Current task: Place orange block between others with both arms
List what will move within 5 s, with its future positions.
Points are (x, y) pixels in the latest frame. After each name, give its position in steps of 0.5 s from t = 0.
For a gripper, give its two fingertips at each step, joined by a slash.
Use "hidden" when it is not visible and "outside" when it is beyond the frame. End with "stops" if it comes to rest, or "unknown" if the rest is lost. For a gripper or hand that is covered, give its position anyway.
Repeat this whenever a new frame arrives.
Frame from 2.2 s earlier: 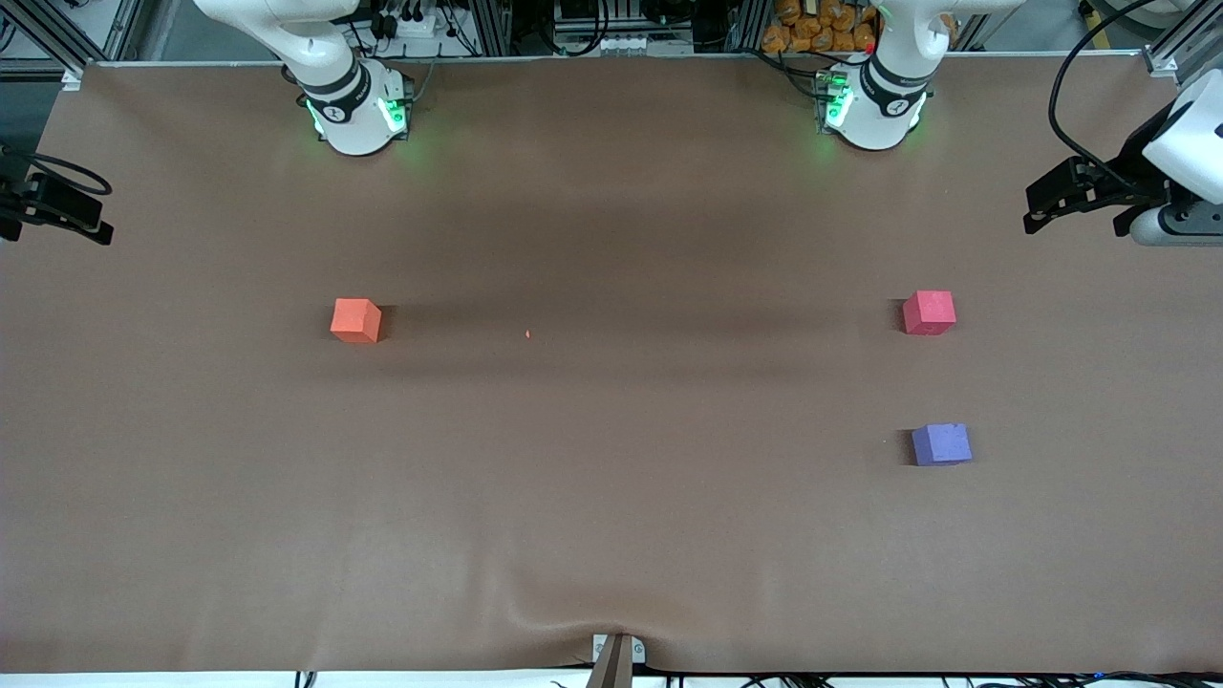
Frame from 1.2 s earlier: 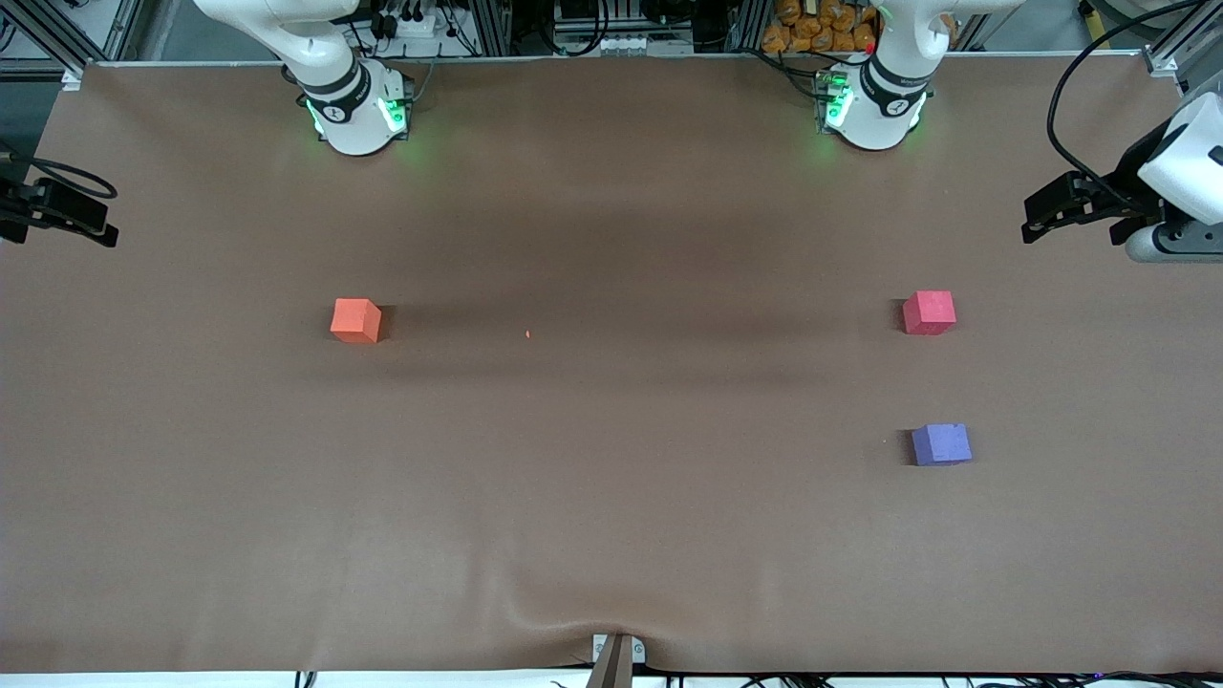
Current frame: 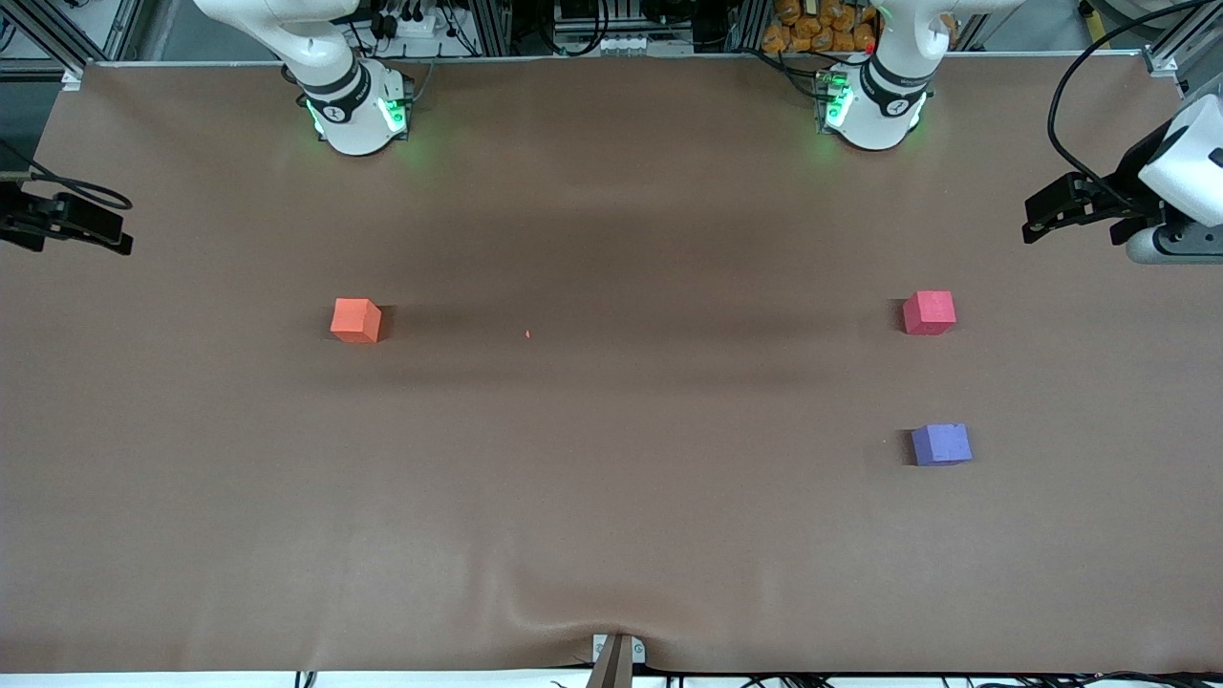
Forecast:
orange block: (355, 321) (355, 321) (355, 321) (355, 321) (355, 321) (355, 321) (355, 321) (369, 339) (430, 355) (499, 359) (552, 363)
robot's right gripper: (47, 244)/(128, 247) (122, 269)/(192, 269) (228, 301)/(288, 297) (299, 319)/(353, 312) (319, 327)/(370, 320) (325, 325)/(374, 318) (332, 322)/(369, 318) (345, 331)/(371, 328) (403, 357)/(431, 351) (529, 347)/(558, 344) (590, 352)/(617, 349)

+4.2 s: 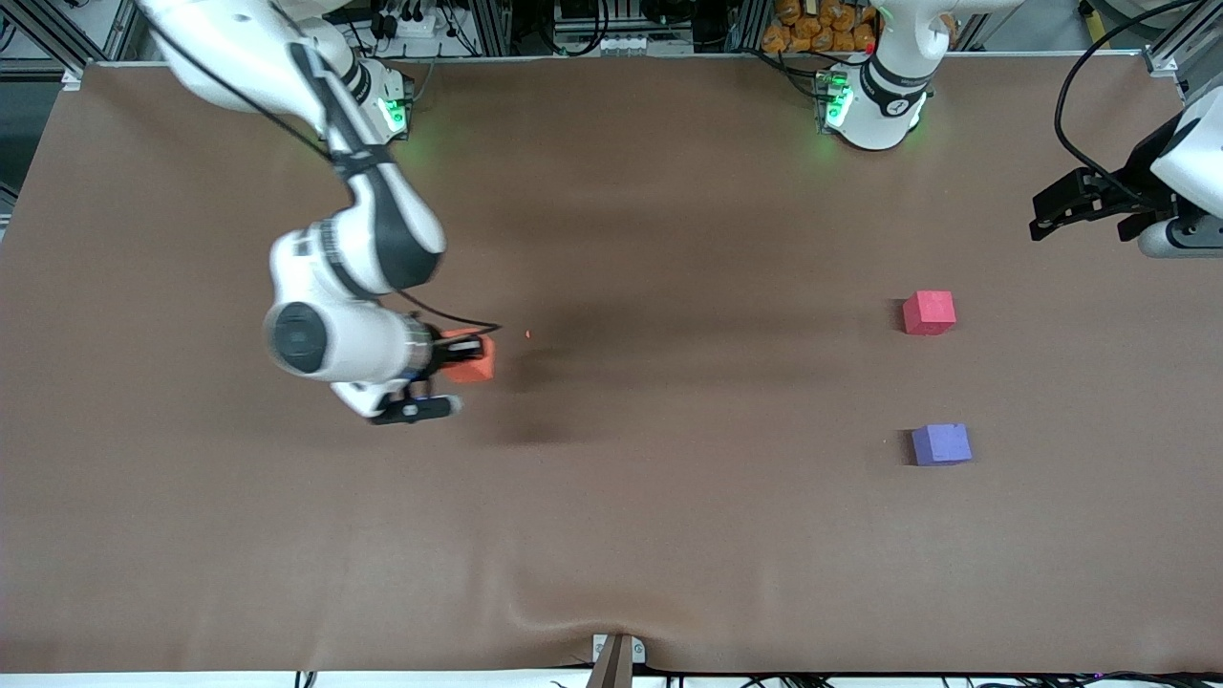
orange block: (468, 357) (522, 361) (575, 365) (606, 367) (606, 367) (606, 367) (606, 367) (606, 367) hidden hidden hidden
robot's left gripper: (1036, 234)/(1117, 233) (1037, 234)/(1118, 233) (1039, 234)/(1120, 233) (1039, 234)/(1120, 233) (1049, 235)/(1129, 233) (991, 249)/(1071, 254) (832, 323)/(901, 332) (673, 349)/(733, 352) (606, 366)/(660, 355) (592, 375)/(642, 363) (584, 372)/(634, 362)
robot's right gripper: (452, 357)/(480, 352) (572, 346)/(600, 342) (593, 361)/(621, 360) (591, 363)/(619, 363) (577, 366)/(628, 363) (476, 378)/(532, 383) (357, 362)/(416, 366) (253, 336)/(316, 337) (140, 302)/(207, 302) (76, 253)/(153, 252) (63, 243)/(142, 246)

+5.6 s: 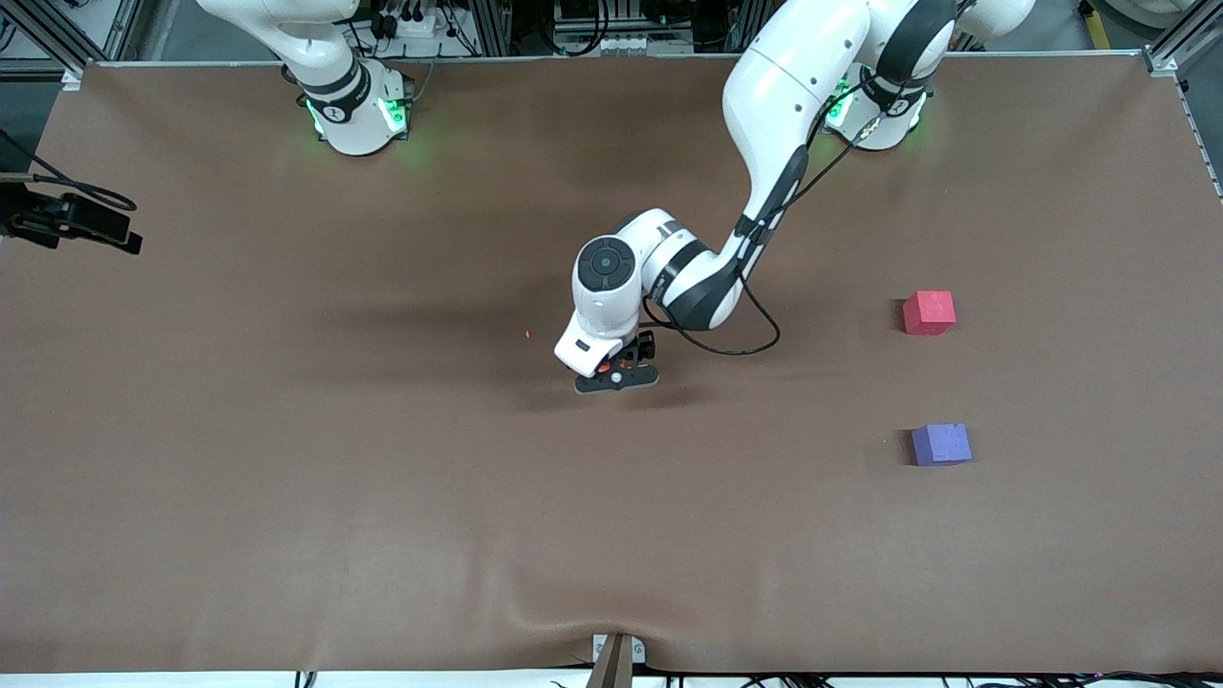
orange block: hidden hidden (680, 380) (806, 367) (933, 354) (976, 361) (958, 374) (948, 380) (934, 380) stops
robot's left gripper: (587, 369)/(631, 362) (596, 371)/(623, 368) (653, 394)/(683, 388) (803, 384)/(836, 379) (922, 354)/(955, 354) (960, 360)/(991, 362) (946, 372)/(975, 373) (935, 380)/(962, 381) (924, 380)/(951, 382) stops

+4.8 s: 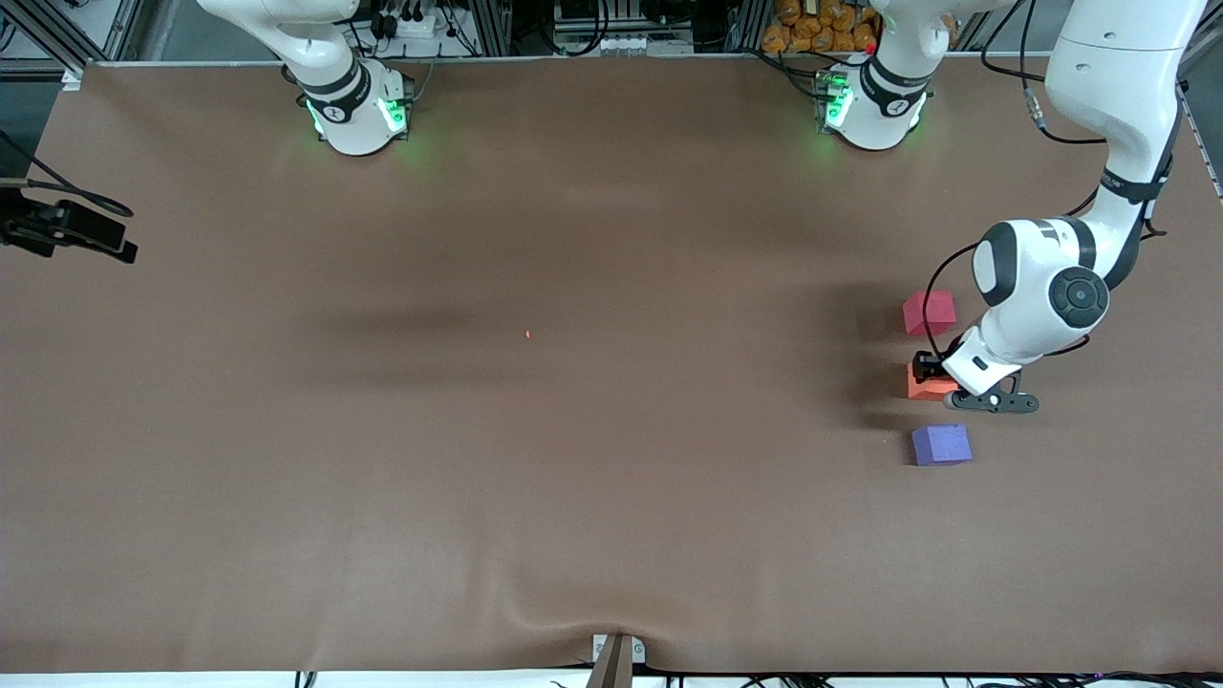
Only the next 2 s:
robot's left gripper: (921, 379)/(948, 381) (921, 388)/(973, 391) (969, 389)/(1030, 392) (1030, 327)/(1104, 329) (1029, 261)/(1112, 265)

